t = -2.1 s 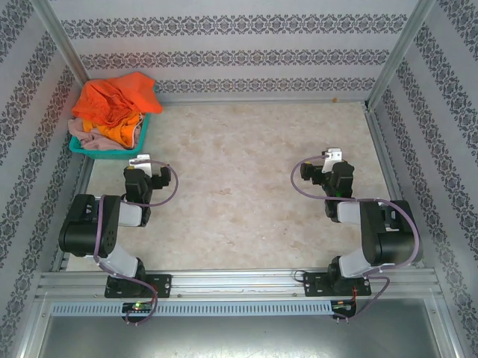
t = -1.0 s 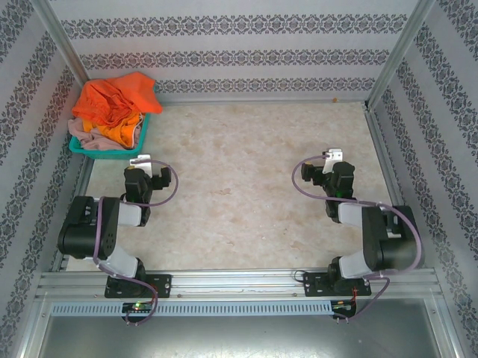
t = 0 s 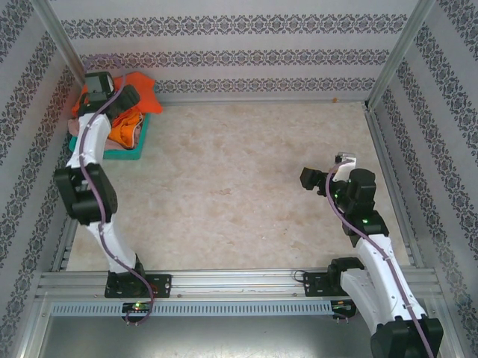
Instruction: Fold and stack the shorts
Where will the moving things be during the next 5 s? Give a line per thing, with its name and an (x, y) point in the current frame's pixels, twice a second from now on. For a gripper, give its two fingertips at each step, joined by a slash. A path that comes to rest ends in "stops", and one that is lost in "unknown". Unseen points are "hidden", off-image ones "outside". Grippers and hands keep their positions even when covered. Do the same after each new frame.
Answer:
red-orange shorts: (116, 98) (116, 98) (114, 88) (214, 78) (230, 116) (246, 154) (246, 154) (246, 154) (246, 154) (238, 152) (227, 152)
robot's left gripper: (113, 106)/(131, 95) (132, 102)/(139, 95) (130, 71)/(130, 71) (197, 19)/(198, 19) (217, 65)/(235, 62) (189, 130)/(212, 125) (155, 172)/(174, 159) (156, 178)/(174, 166) (158, 180)/(175, 168) (159, 177)/(175, 165) (155, 162)/(170, 152)
robot's right gripper: (305, 168)/(329, 170) (303, 166)/(326, 169) (305, 166)/(328, 169) (309, 161)/(334, 162) (311, 164)/(336, 167) (273, 185)/(298, 177) (214, 191)/(232, 178) (219, 186)/(233, 181) (221, 187)/(227, 185) (211, 159)/(212, 159) (302, 103)/(307, 105)

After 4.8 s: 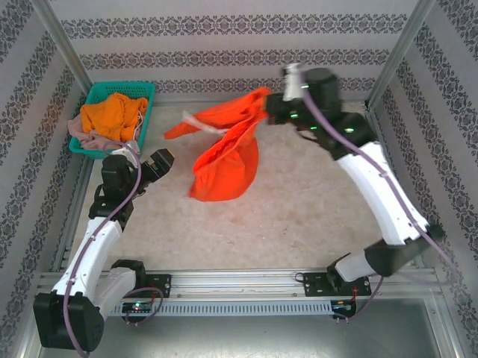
red-orange shorts: (224, 149) (232, 156) (240, 163) (249, 169) (250, 163) (261, 175) (260, 175) (260, 175) (259, 168) (243, 116) (233, 98)
robot's left gripper: (155, 164)/(170, 153) (161, 164)/(176, 154) (171, 171)/(187, 162) (173, 177)/(189, 167) (183, 176)/(197, 168) (185, 169)/(204, 163) (169, 197)/(187, 186) (187, 184)/(197, 176) (193, 162)/(193, 162) (171, 67)/(171, 67) (155, 74)/(155, 74)
robot's right gripper: (263, 102)/(264, 102) (316, 121)/(335, 130) (252, 148)/(275, 146) (252, 155)/(254, 155) (293, 160)/(294, 160) (307, 207)/(307, 207) (307, 206)/(308, 207) (307, 206)/(308, 207) (311, 198)/(311, 198) (303, 87)/(303, 87) (320, 79)/(320, 80)

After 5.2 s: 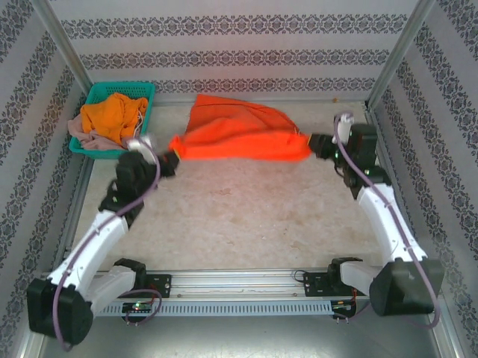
red-orange shorts: (239, 131) (240, 163) (240, 163) (240, 163) (241, 167) (242, 171) stops
robot's left gripper: (176, 151)/(176, 151) (158, 165)/(180, 161) (186, 193)/(206, 186) (189, 210)/(209, 202) (189, 215)/(209, 206) (193, 229)/(213, 221) (173, 229)/(192, 220) (176, 249)/(191, 242) (178, 248)/(186, 244) (185, 240)/(194, 234) (188, 241)/(188, 241)
robot's right gripper: (312, 135)/(318, 136) (295, 162)/(312, 167) (280, 142)/(296, 151) (283, 128)/(296, 140) (284, 124)/(297, 136) (287, 131)/(303, 143) (297, 127)/(315, 137) (298, 156)/(317, 164) (293, 169)/(314, 171) (293, 172)/(315, 173) (292, 175)/(314, 175)

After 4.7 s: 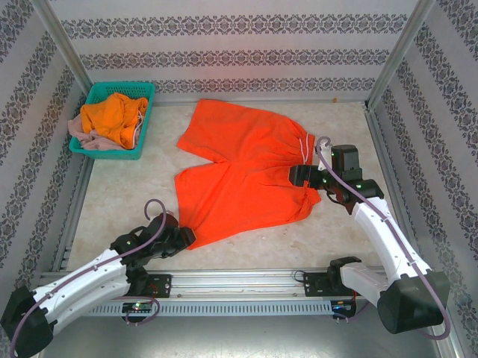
red-orange shorts: (243, 172) (242, 170) (242, 167) (241, 165) (240, 163) (229, 160) (213, 165) (219, 160) (224, 158) (226, 160) (228, 162)
robot's left gripper: (184, 242)/(193, 237) (186, 234)/(186, 234) (173, 201)/(173, 201) (176, 197)/(176, 197) (172, 193)/(172, 193) (147, 157)/(147, 157) (147, 119)/(147, 119) (168, 100)/(168, 100) (172, 85)/(192, 75) (173, 124)/(192, 113) (181, 163)/(199, 152)
robot's right gripper: (293, 172)/(315, 174) (289, 182)/(311, 176) (302, 205)/(315, 188) (306, 211)/(312, 195) (308, 204)/(308, 204) (303, 196)/(304, 195) (305, 197)/(305, 197) (305, 183)/(306, 183) (311, 157)/(328, 156) (271, 160)/(288, 165) (271, 176)/(288, 185)

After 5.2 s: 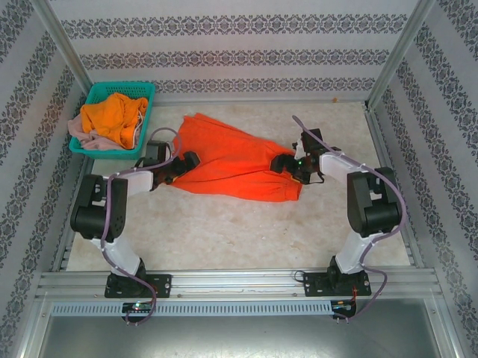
red-orange shorts: (229, 163) (226, 165) (226, 167) (244, 167) (261, 168) (260, 167) (259, 166) (258, 169) (258, 171) (269, 179) (272, 181)
robot's left gripper: (179, 172)/(196, 161) (170, 192)/(188, 181) (171, 188)/(189, 176) (168, 183)/(186, 171) (160, 179)/(179, 168) (161, 180)/(180, 169) (162, 184)/(181, 173) (162, 184)/(180, 173) (174, 174)/(188, 163) (191, 175)/(202, 166) (217, 195)/(228, 187)
robot's right gripper: (273, 170)/(291, 178) (277, 149)/(297, 155) (279, 170)/(300, 178) (287, 177)/(290, 178) (331, 164)/(333, 164) (340, 131)/(342, 131) (294, 133)/(295, 132) (220, 176)/(240, 168) (219, 170)/(237, 175) (248, 196)/(264, 202) (245, 175)/(265, 174)

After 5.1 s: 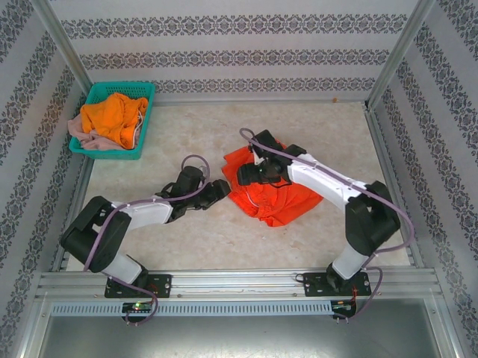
red-orange shorts: (272, 181) (272, 181) (273, 181) (281, 177) (280, 177) (276, 177) stops
robot's left gripper: (218, 197)/(229, 189) (224, 196)/(233, 188) (235, 189)/(235, 189) (244, 164)/(244, 164) (241, 171)/(241, 171) (218, 179)/(229, 173) (200, 160)/(215, 150) (250, 166)/(266, 158) (241, 177)/(257, 169) (252, 175)/(270, 170) (250, 193)/(269, 189)
robot's right gripper: (243, 179)/(263, 177) (240, 183)/(256, 183) (246, 183)/(249, 183) (262, 160)/(262, 160) (249, 168)/(249, 168) (235, 172)/(239, 173) (232, 152)/(249, 163) (284, 156)/(298, 173) (286, 178)/(300, 194) (299, 164)/(319, 173) (300, 156)/(320, 164)

